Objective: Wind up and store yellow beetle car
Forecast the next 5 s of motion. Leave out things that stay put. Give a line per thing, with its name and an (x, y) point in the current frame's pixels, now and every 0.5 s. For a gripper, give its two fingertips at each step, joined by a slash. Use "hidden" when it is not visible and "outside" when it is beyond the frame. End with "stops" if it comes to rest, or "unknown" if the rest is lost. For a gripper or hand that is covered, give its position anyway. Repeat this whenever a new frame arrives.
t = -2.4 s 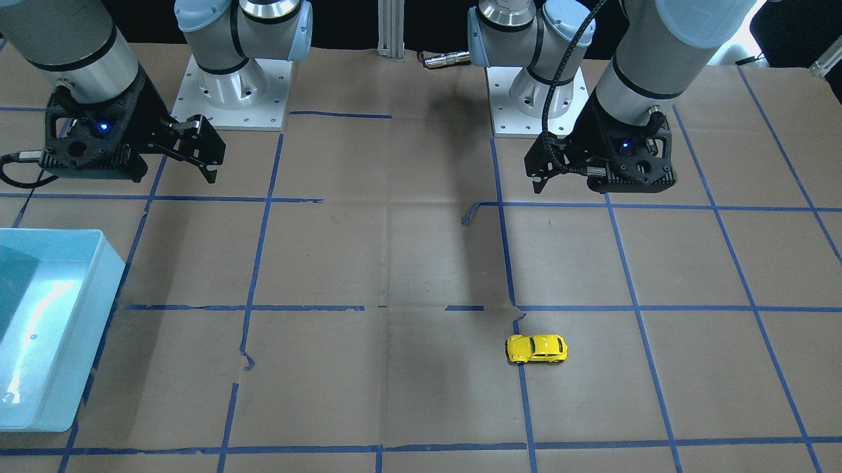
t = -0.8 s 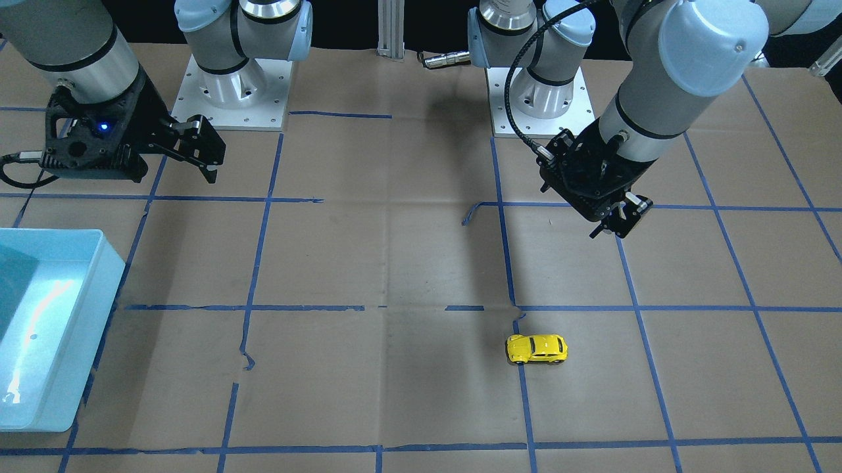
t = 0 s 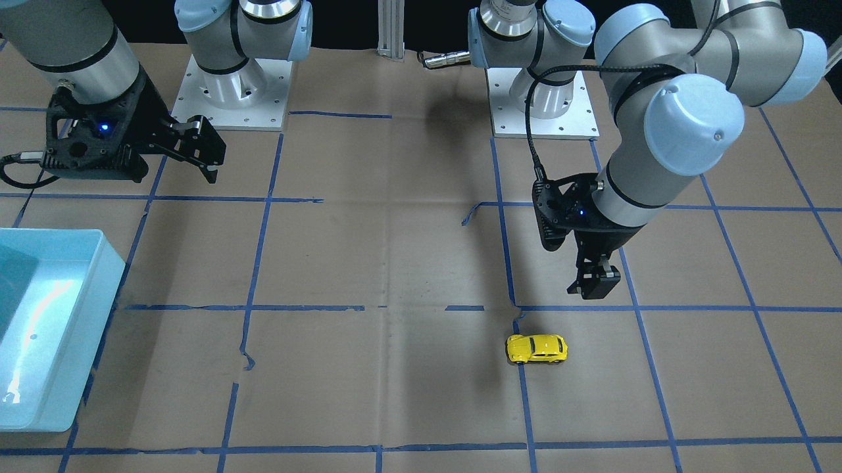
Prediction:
yellow beetle toy car: (537, 348) (537, 348) (537, 348) (537, 348) (537, 348) (537, 348) (539, 347) (544, 344) (545, 343) (548, 342) (553, 341)
robot's left gripper: (573, 287)/(560, 234) (563, 331)/(555, 279) (561, 352)/(554, 303) (551, 351)/(546, 307) (551, 358)/(545, 316) (550, 362)/(545, 320) (548, 359)/(545, 325) (555, 352)/(553, 330) (558, 354)/(556, 331) stops

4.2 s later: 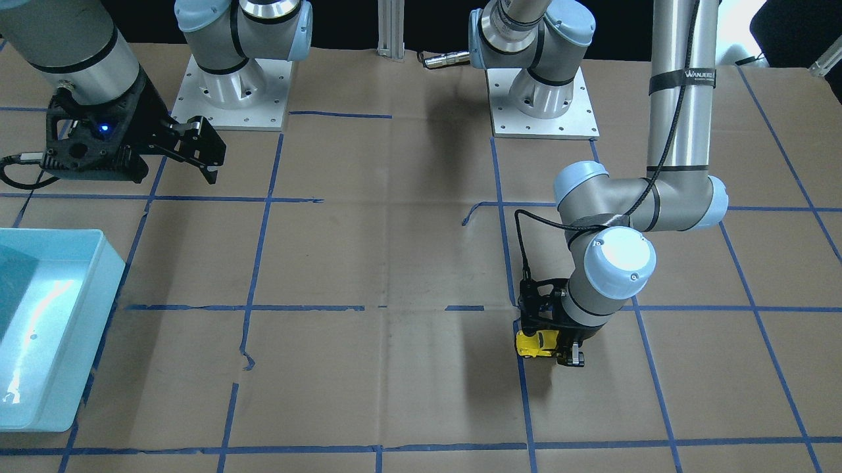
yellow beetle toy car: (545, 343) (550, 341) (558, 340) (573, 338) (587, 337) (600, 336) (611, 334) (611, 334) (598, 335) (426, 344) (217, 355)
robot's left gripper: (557, 353)/(555, 331) (559, 353)/(557, 330) (567, 350)/(564, 328) (583, 349)/(580, 327) (600, 347)/(597, 325) (611, 346)/(608, 324) (623, 344)/(619, 322) (633, 342)/(629, 320) (647, 346)/(640, 320) (669, 347)/(659, 313) (662, 346)/(653, 309)

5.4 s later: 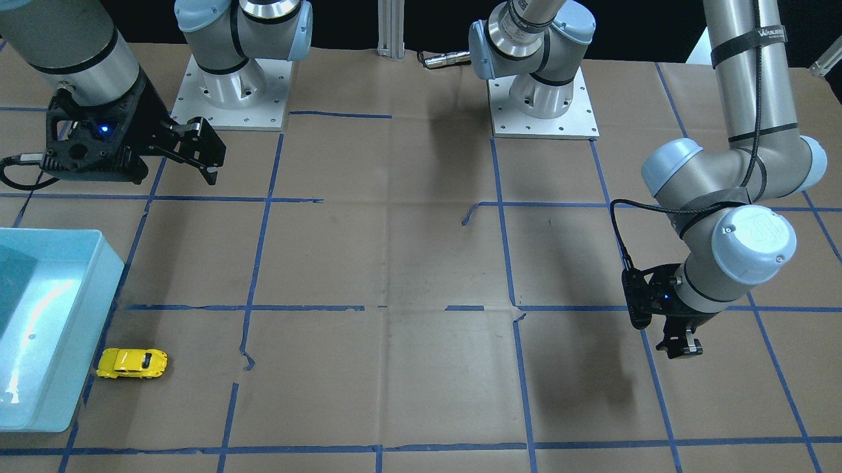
robot's left gripper: (661, 346)/(652, 310) (667, 338)/(657, 300) (656, 288)/(638, 251) (629, 268)/(594, 236) (611, 239)/(561, 222) (601, 213)/(548, 215) (594, 192)/(541, 199) (589, 179)/(538, 187) (594, 174)/(543, 183) (602, 173)/(550, 183) (608, 174)/(554, 184)
robot's right gripper: (213, 179)/(146, 179) (213, 181)/(146, 181) (205, 197)/(138, 216) (142, 197)/(79, 234) (121, 237)/(73, 282) (121, 294)/(92, 345) (126, 323)/(107, 373) (127, 339)/(112, 390) (136, 342)/(123, 391) (135, 356)/(129, 380) (137, 362)/(124, 388)

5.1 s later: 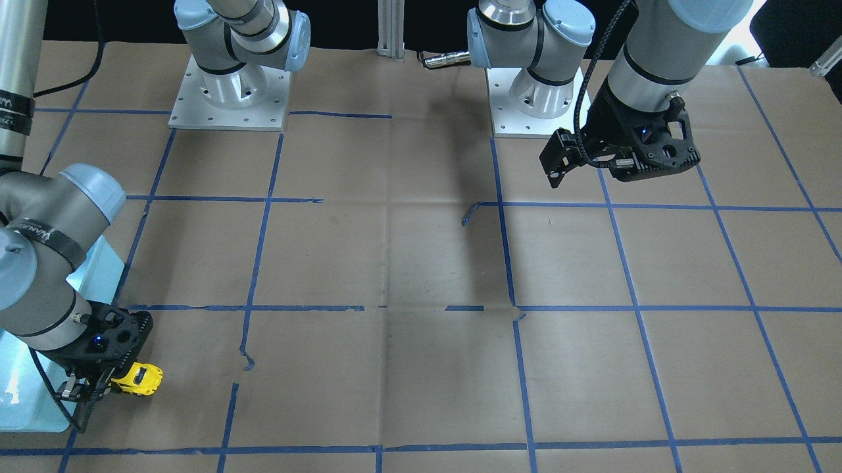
yellow beetle toy car: (133, 377) (85, 374) (38, 371) (23, 341) (9, 310) (7, 308) (18, 335) (27, 356) stops
robot's left gripper: (609, 174)/(554, 183) (614, 171)/(558, 181) (623, 172)/(565, 183) (633, 163)/(573, 174) (627, 164)/(566, 170) (604, 164)/(542, 166) (593, 163)/(532, 163) stops
robot's right gripper: (134, 363)/(121, 388) (114, 358)/(87, 381) (61, 356)/(25, 368) outside outside (7, 329)/outside (34, 350)/(9, 351) (35, 353)/outside outside (12, 283)/outside (107, 243)/(27, 242)

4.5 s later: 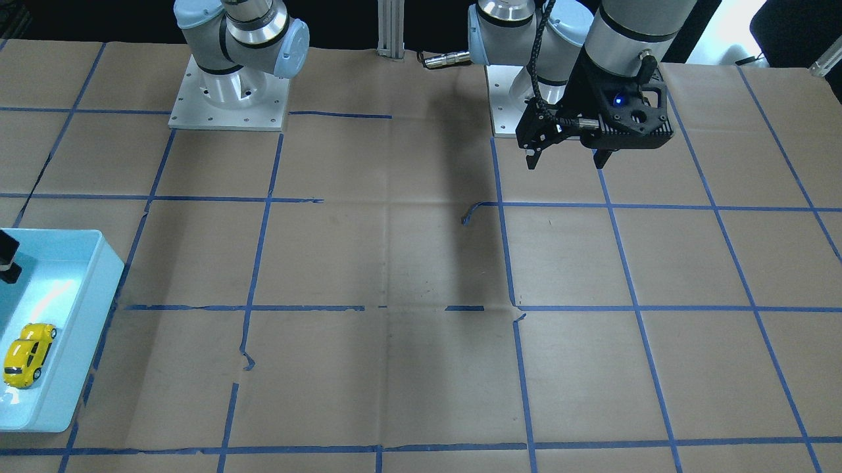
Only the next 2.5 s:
robot's right gripper: (14, 281)/outside (111, 242)/(31, 241) (194, 225)/(120, 225) (209, 194)/(138, 196) stops

